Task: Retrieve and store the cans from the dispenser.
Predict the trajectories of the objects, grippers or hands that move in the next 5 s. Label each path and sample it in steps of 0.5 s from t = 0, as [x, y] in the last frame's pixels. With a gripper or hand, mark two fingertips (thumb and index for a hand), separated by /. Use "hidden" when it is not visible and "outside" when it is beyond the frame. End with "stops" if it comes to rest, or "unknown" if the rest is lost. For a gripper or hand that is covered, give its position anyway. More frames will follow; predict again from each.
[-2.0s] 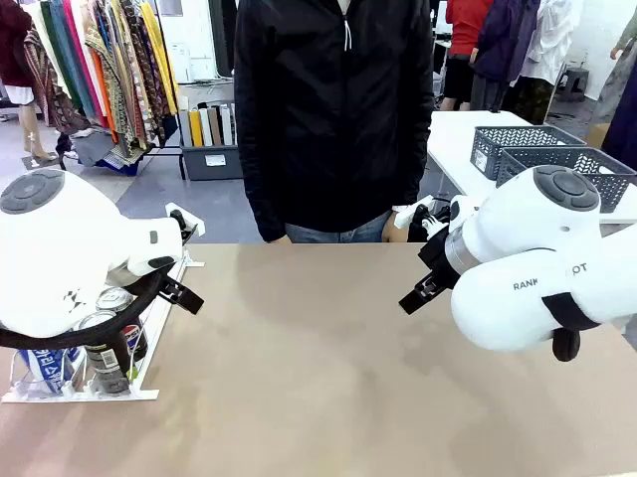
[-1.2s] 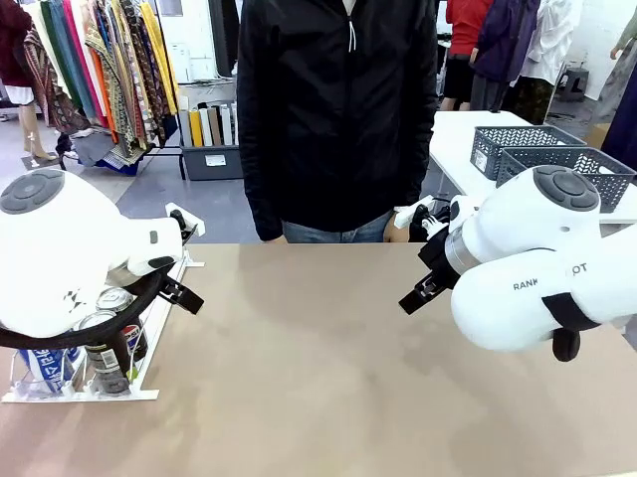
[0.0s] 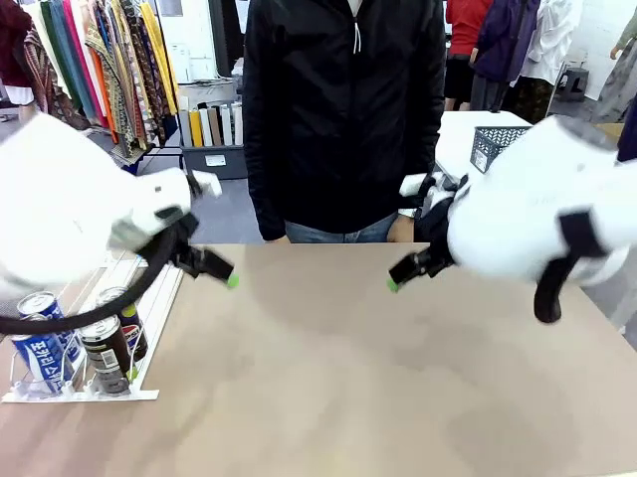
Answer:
gray plastic basket: [564, 180] [564, 180] [564, 180] [564, 180] [562, 175] [545, 190] [515, 246] [508, 274] [517, 284] [524, 292] [524, 292]
hand on the left: [293, 253]/[286, 266] [349, 243]/[344, 256] [478, 194]/[480, 207] [564, 168]/[571, 177] [559, 172]/[567, 179] [525, 178]/[532, 190] [461, 204]/[465, 227] [400, 221]/[400, 244] [340, 231]/[337, 247] [289, 240]/[283, 252] [274, 250]/[267, 262]
hand on the right: [389, 241]/[395, 255] [408, 231]/[411, 243] [483, 174]/[491, 177] [533, 146]/[547, 141] [523, 152]/[537, 144] [512, 163]/[524, 154] [517, 208]/[534, 202] [489, 229]/[505, 228] [440, 235]/[451, 239] [397, 240]/[403, 249] [374, 245]/[380, 258]
robot's left gripper: [228, 295]/[195, 280] [131, 189]/[117, 218] outside outside outside outside [58, 280]/[10, 285] [98, 298]/[48, 299] [98, 327]/[45, 328] [124, 333]/[67, 336] [128, 347]/[73, 348]
robot's right gripper: [436, 279]/[399, 293] [513, 207]/[490, 177] outside outside stops

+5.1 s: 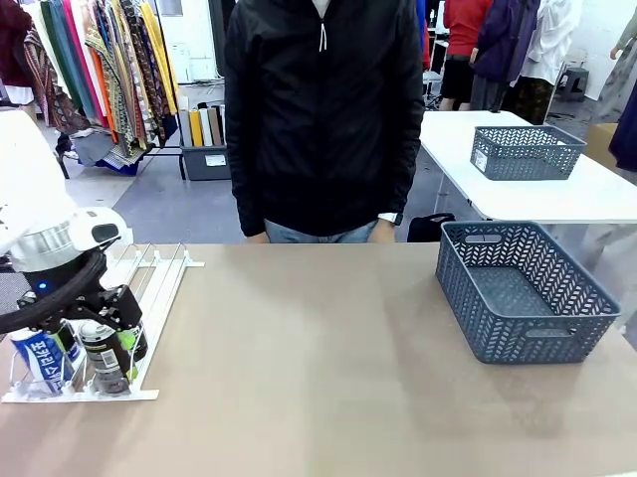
black Pepsi can: [107, 355] [107, 355] [105, 355] [92, 336] [66, 290] [45, 252] [43, 244] [129, 226] [247, 249] [327, 297] [327, 311]
black Pepsi can: [122, 325] [122, 325] [122, 325] [120, 331] [112, 345] [107, 356] stops
hand on the left: [271, 251]/[264, 264] [274, 253]/[266, 266] [303, 251]/[296, 266] [320, 252]/[313, 267] [314, 253]/[307, 268] [309, 255]/[302, 268] [308, 255]/[301, 268] [306, 255]/[299, 268] stops
hand on the right: [369, 245]/[375, 259] [397, 247]/[402, 261] [421, 249]/[426, 263] [432, 250]/[437, 264] [421, 249]/[426, 262] [413, 247]/[418, 261] stops
robot's left gripper: [127, 347]/[72, 347] [130, 337]/[77, 334] [127, 345]/[78, 341] [122, 347]/[88, 345] [115, 335]/[79, 333] [57, 234]/[15, 232] [55, 227]/[13, 226] [105, 216]/[66, 213] [324, 244]/[293, 236] [338, 300]/[314, 283] [340, 316]/[320, 297]

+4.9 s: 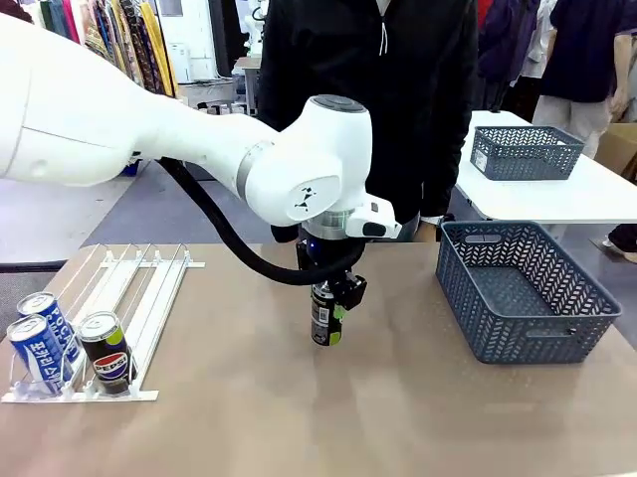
black Pepsi can: [327, 310] [326, 314] [328, 316] [330, 319] [330, 320] [330, 320] [373, 305] [444, 281] [502, 262] [508, 263] [513, 265]
hand on the left: [302, 255]/[295, 268] [302, 255]/[295, 268] [303, 255]/[296, 268] [304, 255]/[297, 268] [316, 264]/[314, 278] [336, 278]/[341, 293] [385, 273]/[396, 287] [454, 255]/[470, 267] [494, 241]/[511, 252] [414, 242]/[421, 254] [334, 243]/[332, 256]
hand on the right: [413, 244]/[418, 258] [413, 244]/[418, 258] [412, 245]/[417, 259] [411, 245]/[416, 259] [411, 245]/[416, 258] [412, 243]/[417, 257] [416, 242]/[421, 256] [422, 242]/[426, 256] [424, 242]/[428, 255] [409, 242]/[414, 255] [394, 242]/[400, 255]
robot's left gripper: [338, 315]/[318, 295] [339, 318]/[317, 300] [341, 323]/[317, 308] [350, 312]/[315, 290] [341, 228]/[295, 215] [151, 134]/[114, 154] outside outside outside outside outside

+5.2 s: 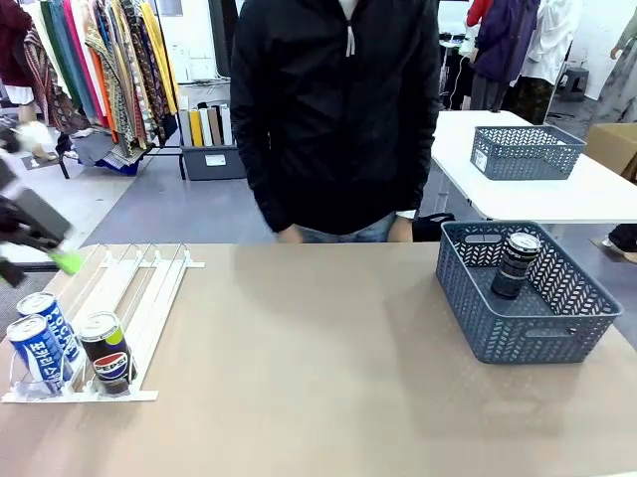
black Pepsi can: [108, 354] [108, 354] [108, 354] [108, 354] [108, 354] [97, 346] [70, 323] [44, 295] [27, 257] [36, 261] [90, 260]
hand on the left: [303, 243]/[297, 257] [285, 248]/[279, 261] [268, 252]/[261, 265] [263, 254]/[256, 267] [283, 255]/[276, 268] [300, 256]/[292, 269] [308, 254]/[301, 267] [312, 253]/[305, 267] [298, 255]/[291, 268] stops
hand on the right: [388, 241]/[394, 255] [379, 241]/[385, 255] [374, 241]/[379, 255] [382, 240]/[388, 254] [398, 241]/[404, 255] [413, 245]/[418, 258] [420, 247]/[425, 261] [422, 249]/[427, 263] [409, 244]/[414, 257] [410, 240]/[417, 248] [415, 245]/[420, 259]
robot's left gripper: [65, 265]/[14, 279] [120, 311]/[71, 309] [128, 326]/[76, 326] [134, 333]/[82, 334] [132, 338]/[81, 338] [123, 343]/[89, 342] [116, 336]/[81, 336] [49, 274]/[5, 276] [5, 220]/outside [15, 227]/outside [128, 221]/[84, 232]

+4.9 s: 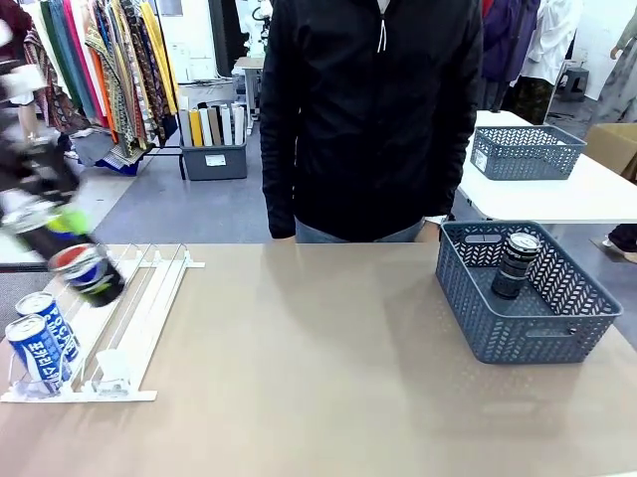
black Pepsi can: [67, 254] [184, 283] [301, 312] [345, 329] [340, 338] [337, 333] [334, 330] [334, 329] [334, 329] [334, 329] [343, 327]
hand on the left: [298, 252]/[291, 266] [298, 252]/[291, 266] [298, 252]/[291, 266] [297, 252]/[290, 266] [296, 252]/[289, 266] [296, 252]/[289, 266] [296, 252]/[289, 266] [297, 251]/[290, 265] [314, 239]/[307, 252] [349, 243]/[353, 261] [356, 285]/[364, 301]
robot's left gripper: [77, 230]/[32, 244] [288, 214]/[249, 215] [349, 279]/[316, 271] [371, 331]/[338, 324] [360, 332]/[327, 323] [361, 328]/[328, 320] [353, 325]/[321, 319] [359, 318]/[311, 308] [351, 238]/[298, 242] [216, 162]/[177, 199] [6, 189]/[7, 247]

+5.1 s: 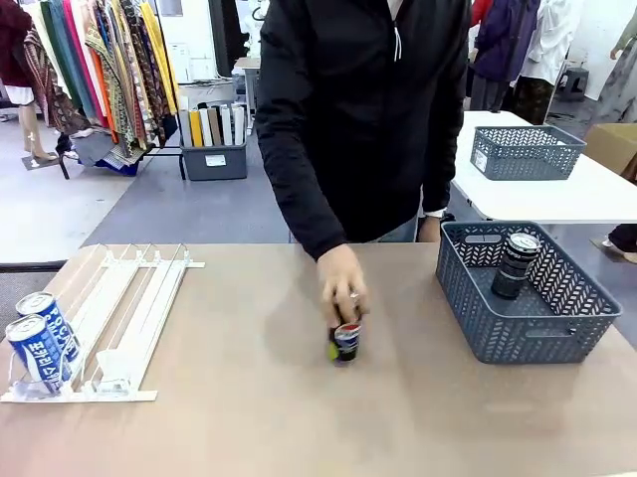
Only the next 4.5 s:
black Pepsi can: [516, 265] [516, 265] [516, 265] [516, 265] [516, 265] [517, 255] [520, 238] [522, 221] [533, 200] [548, 177]
black Pepsi can: [345, 326] [404, 305] [463, 285] [487, 276] [487, 276] [493, 267] [503, 250] [513, 234] [535, 212] [565, 186]
gray plastic basket: [524, 292] [524, 292] [524, 292] [524, 292] [524, 292] [528, 280] [535, 259] [542, 239] [552, 213] [564, 184]
hand on the left: [356, 295]/[364, 310] [381, 262]/[386, 276] [405, 228]/[407, 241] [332, 236]/[328, 248] [273, 252]/[266, 265] [314, 242]/[311, 256] [388, 223]/[391, 239] [461, 204]/[471, 222] [519, 189]/[529, 203] [566, 175]/[573, 183]
hand on the right: [418, 241]/[423, 255] [415, 241]/[420, 255] [412, 241]/[417, 255] [396, 242]/[402, 256] [386, 243]/[392, 257] [413, 231]/[420, 241] [459, 211]/[469, 215] [506, 190]/[518, 188] [522, 172]/[533, 167] [518, 155]/[525, 150]
robot's left gripper: outside outside outside outside [13, 263]/outside [50, 286]/outside [50, 321]/outside [54, 342]/outside [63, 348]/[1, 364] [65, 339]/[5, 355]

